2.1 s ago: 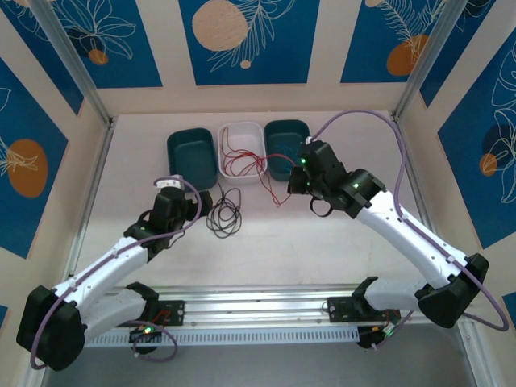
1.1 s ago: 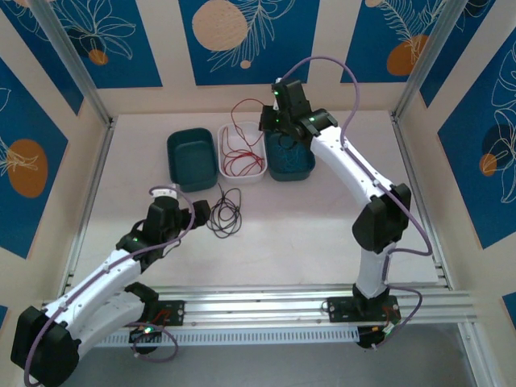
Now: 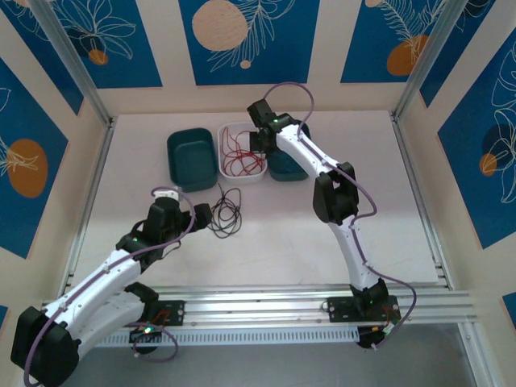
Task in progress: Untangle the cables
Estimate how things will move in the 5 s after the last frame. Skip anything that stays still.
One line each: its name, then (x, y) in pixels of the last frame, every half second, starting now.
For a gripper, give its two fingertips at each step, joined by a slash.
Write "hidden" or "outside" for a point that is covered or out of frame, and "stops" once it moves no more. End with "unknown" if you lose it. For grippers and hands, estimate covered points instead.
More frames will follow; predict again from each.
black cable: (225, 212) (225, 212) (225, 212) (225, 212) (225, 212) (226, 212) (229, 211) (235, 207) (242, 201) (245, 197) (247, 193)
black cable: (224, 213) (224, 213) (224, 213) (224, 213) (224, 213) (226, 213) (229, 212) (235, 209) (243, 205) stops
black cable: (224, 219) (224, 219) (224, 219) (224, 219) (224, 219) (225, 218) (229, 218) (234, 216) (242, 214) (248, 222) (248, 234)
robot's left gripper: (179, 215)/(205, 208) (180, 215)/(206, 208) (180, 216)/(205, 209) (177, 217)/(202, 209) (175, 221)/(200, 211) (179, 222)/(204, 212) (183, 222)/(208, 213) (188, 222)/(213, 214) (191, 218)/(216, 211) (195, 212)/(219, 205) (196, 211)/(219, 205)
robot's right gripper: (262, 148)/(262, 148) (256, 151)/(260, 151) (244, 148)/(258, 145) (250, 164)/(272, 159) (244, 209)/(265, 206) (236, 216)/(248, 215) (248, 211)/(248, 211) (254, 206)/(254, 206) (254, 192)/(254, 192) (260, 187)/(260, 187) (260, 180)/(260, 180)

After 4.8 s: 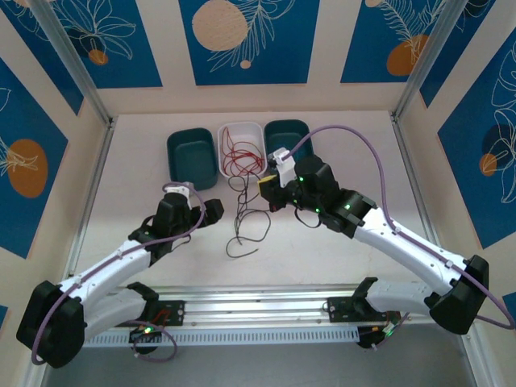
black cable: (246, 194) (248, 191) (251, 186) (250, 185) (250, 185) (249, 185) (248, 179) (245, 163) (236, 155) (223, 151) (213, 142)
black cable: (245, 202) (248, 202) (252, 201) (252, 201) (253, 204) (255, 207) (254, 206) (249, 201) (244, 202) (235, 208) (231, 210)
robot's left gripper: (196, 211)/(219, 205) (196, 210)/(219, 204) (201, 206)/(224, 204) (210, 175)/(227, 188) (226, 172)/(236, 187) (237, 179)/(243, 192) (258, 181)/(260, 187) (248, 163)/(248, 163) (241, 146)/(242, 147) (237, 146)/(238, 147) (226, 144)/(227, 144)
robot's right gripper: (260, 183)/(261, 183) (262, 174)/(262, 174) (265, 163)/(265, 163) (262, 167)/(262, 167) (259, 170)/(259, 170) (257, 171)/(257, 171) (263, 167)/(263, 167) (284, 162)/(284, 162) (268, 175)/(284, 170) (244, 195)/(258, 190) (238, 197)/(250, 195)

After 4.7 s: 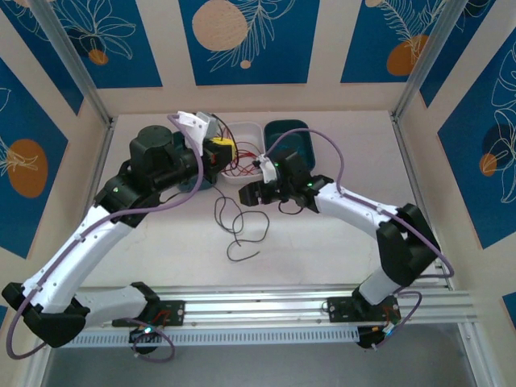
black cable: (219, 148) (209, 138) (201, 130) (199, 140) (194, 158) (194, 164) stops
robot's left gripper: (235, 144)/(235, 145) (212, 135)/(213, 135) (194, 130)/(195, 130) (202, 142)/(203, 142) (194, 159)/(196, 158) (188, 163)/(198, 157) (167, 161)/(191, 150) (154, 194)/(178, 180) (146, 212)/(169, 197) (147, 215)/(170, 199) (152, 215)/(175, 201)
robot's right gripper: (240, 196)/(253, 192) (245, 194)/(257, 193) (267, 184)/(282, 183) (286, 179)/(304, 179) (289, 181)/(308, 182) (289, 182)/(307, 182) (284, 188)/(303, 189) (260, 208)/(275, 206) (244, 215)/(255, 212) (246, 216)/(250, 215) (252, 206)/(252, 206)

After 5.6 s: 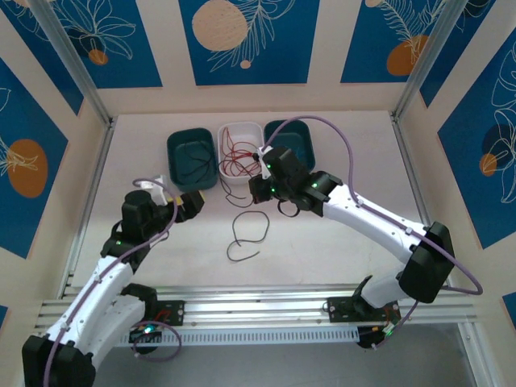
black cable: (234, 184) (231, 183) (227, 183) (215, 173) (203, 163) (196, 158) stops
robot's left gripper: (180, 199)/(201, 194) (209, 187)/(224, 189) (215, 175)/(216, 175) (202, 146)/(203, 146) (192, 135)/(193, 135) (188, 153)/(188, 152) (192, 150)/(192, 150) (199, 149)/(200, 149) (206, 147)/(207, 147) (210, 142)/(211, 142) (202, 150)/(203, 149)
robot's right gripper: (254, 184)/(254, 184) (246, 184)/(246, 184) (244, 184)/(244, 184) (250, 184)/(271, 179) (266, 182)/(293, 180) (269, 182)/(297, 181) (271, 182)/(299, 181) (271, 182)/(299, 182) (271, 183)/(299, 183) (271, 188)/(298, 188) (274, 202)/(298, 203)

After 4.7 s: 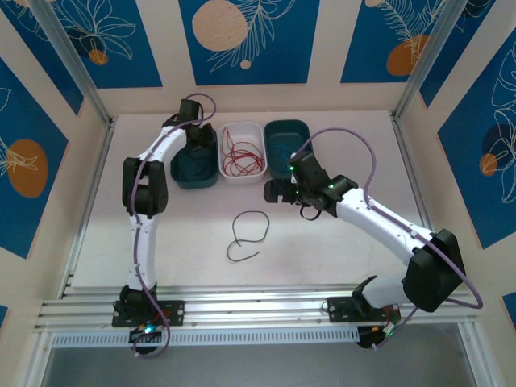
black cable: (248, 235) (248, 235) (248, 235) (248, 235) (247, 230) (246, 225) (241, 218) (236, 214) (235, 215) (226, 182) (205, 152)
robot's left gripper: (210, 142)/(211, 142) (195, 146)/(199, 145) (181, 157)/(199, 150) (171, 166)/(196, 156) (165, 186)/(189, 174) (171, 196)/(194, 185) (196, 201)/(216, 201) (208, 194)/(222, 204) (220, 194)/(223, 197) (215, 181)/(215, 181) (193, 145)/(194, 145)
robot's right gripper: (271, 191)/(299, 192) (271, 210)/(293, 210) (265, 226)/(282, 224) (263, 230)/(276, 229) (272, 232)/(275, 232) (268, 225)/(268, 225) (259, 204)/(259, 204) (251, 199)/(251, 199) (248, 202)/(248, 202) (246, 199)/(266, 190) (267, 194)/(297, 188)

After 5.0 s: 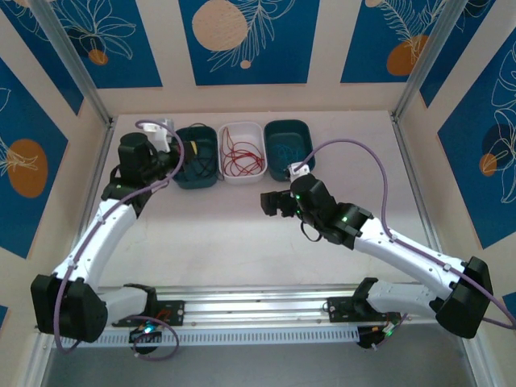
black cable: (205, 152) (192, 144) (194, 149) (197, 155) (198, 159) stops
robot's left gripper: (193, 145)/(193, 145) (178, 130)/(179, 130) (188, 135)/(188, 135) (191, 150)/(193, 149) (181, 155)/(195, 149) (169, 147)/(189, 141) (167, 148)/(183, 143) (168, 151)/(183, 146) (170, 152)/(182, 147) (170, 149)/(181, 145) (173, 147)/(180, 145)
robot's right gripper: (268, 194)/(297, 188) (272, 194)/(302, 189) (275, 194)/(305, 190) (277, 194)/(307, 191) stops

